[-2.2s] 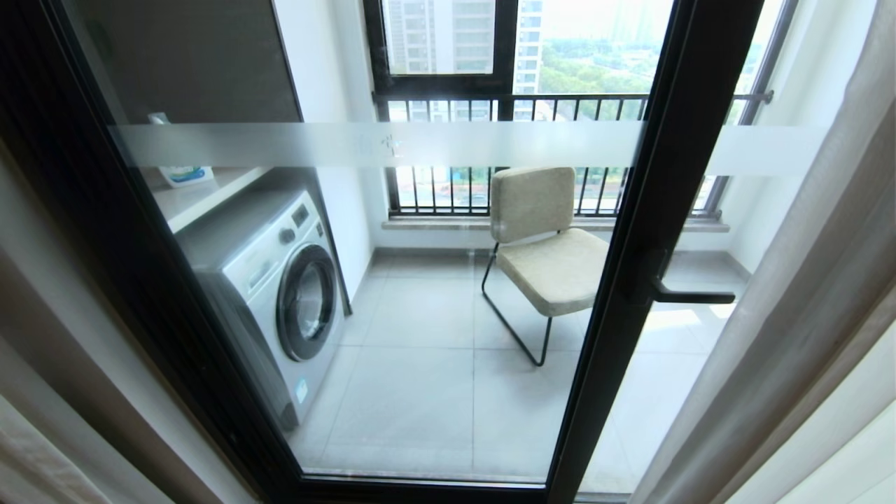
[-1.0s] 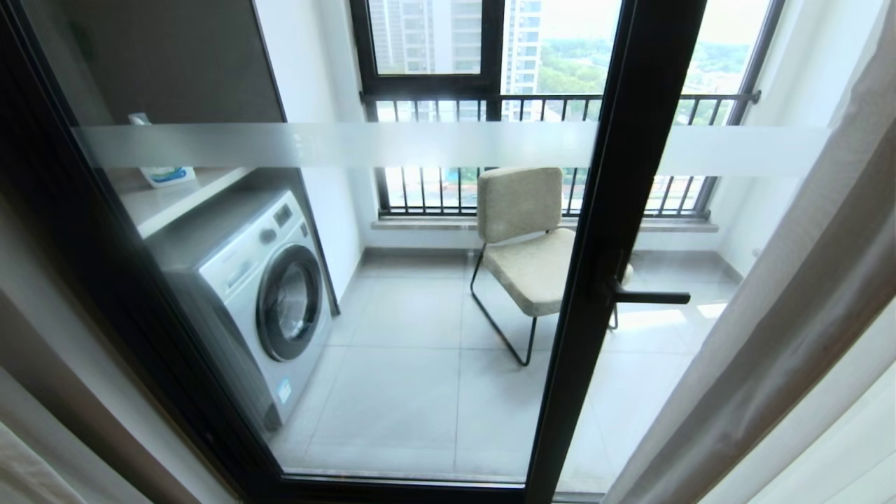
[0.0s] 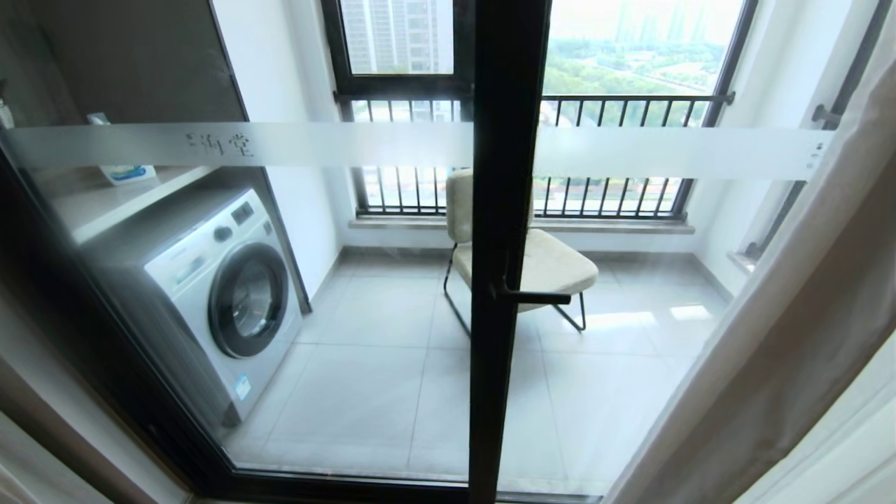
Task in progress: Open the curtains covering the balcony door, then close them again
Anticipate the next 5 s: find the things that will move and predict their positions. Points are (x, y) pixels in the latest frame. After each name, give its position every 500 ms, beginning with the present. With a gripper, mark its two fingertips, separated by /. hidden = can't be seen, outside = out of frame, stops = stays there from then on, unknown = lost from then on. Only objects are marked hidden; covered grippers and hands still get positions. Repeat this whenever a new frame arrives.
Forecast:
beige sheer curtain: (798, 333) (796, 322) (794, 311) (794, 306) (791, 300) (792, 297) (799, 297) (805, 299) (807, 302) (811, 307) (815, 317)

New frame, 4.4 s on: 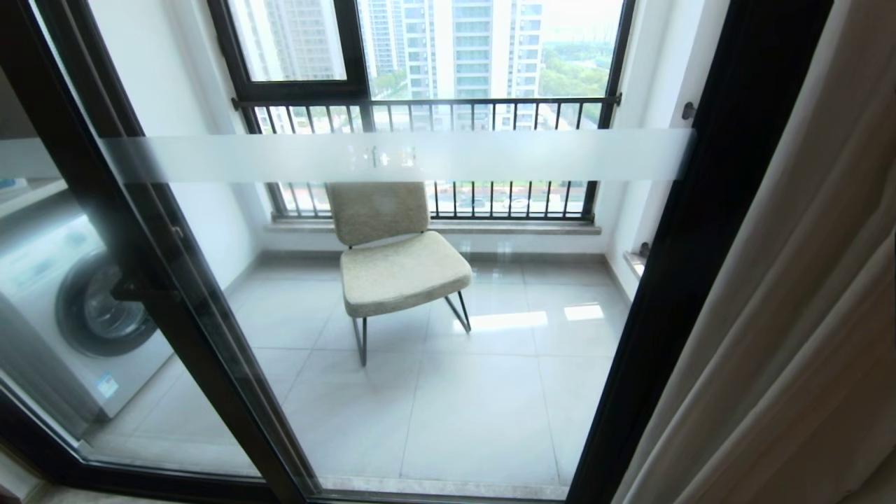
beige sheer curtain: (811, 305) (815, 315) (819, 325) (823, 336) (829, 345) (833, 352) (836, 356) (832, 349) (822, 332) stops

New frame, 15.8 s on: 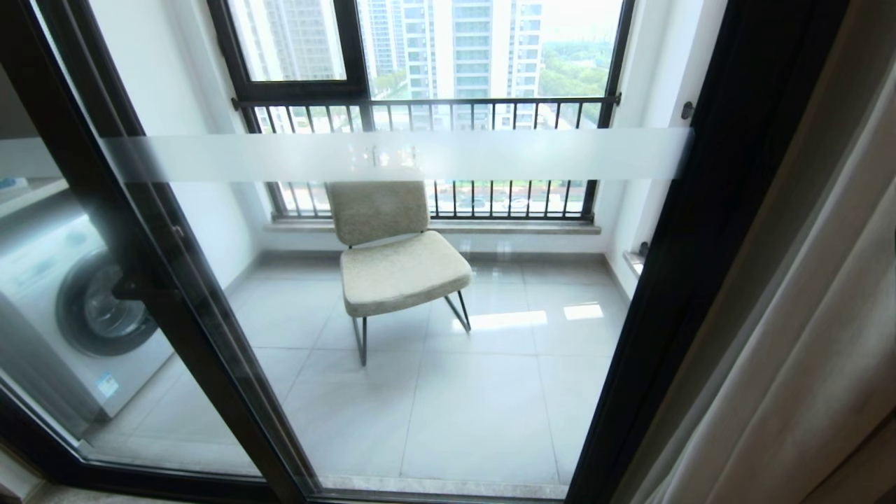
beige sheer curtain: (820, 333) (820, 333) (820, 333) (820, 333) (821, 336) (827, 352) (833, 370) (833, 377) (827, 374) (821, 372) (821, 369)
robot's right gripper: outside outside outside outside outside outside outside outside (882, 196)/(885, 196) (870, 196)/(872, 196) (856, 196)/(859, 196)

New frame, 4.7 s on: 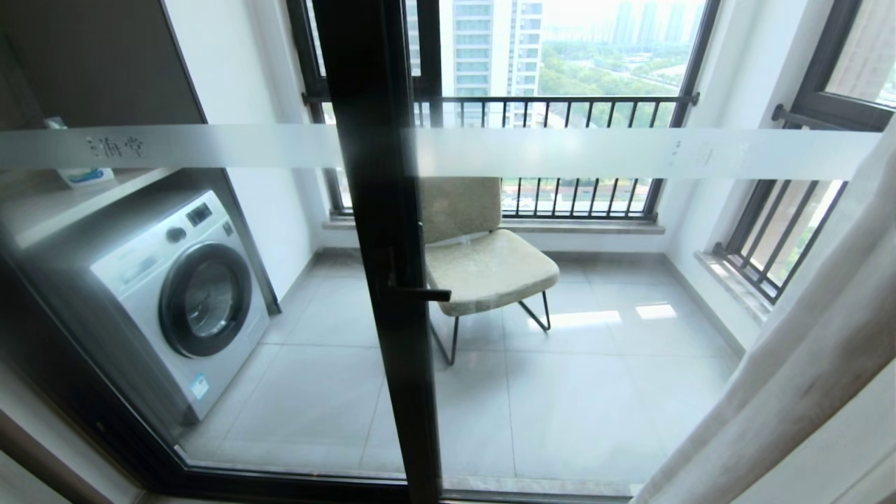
beige sheer curtain: (819, 371) (822, 368) (826, 364) (823, 356) (820, 350) (820, 350) (818, 350) (813, 348) (808, 345) (804, 342) (801, 340)
robot's right gripper: (864, 196)/(867, 196) (855, 197)/(857, 196) (849, 199)/(852, 199) (847, 201)/(850, 201) (847, 192)/(850, 192) (843, 191)/(846, 191) (842, 192)/(844, 192) (841, 194)/(844, 193) (843, 192)/(846, 192) (845, 180)/(848, 179) (844, 162)/(846, 162)

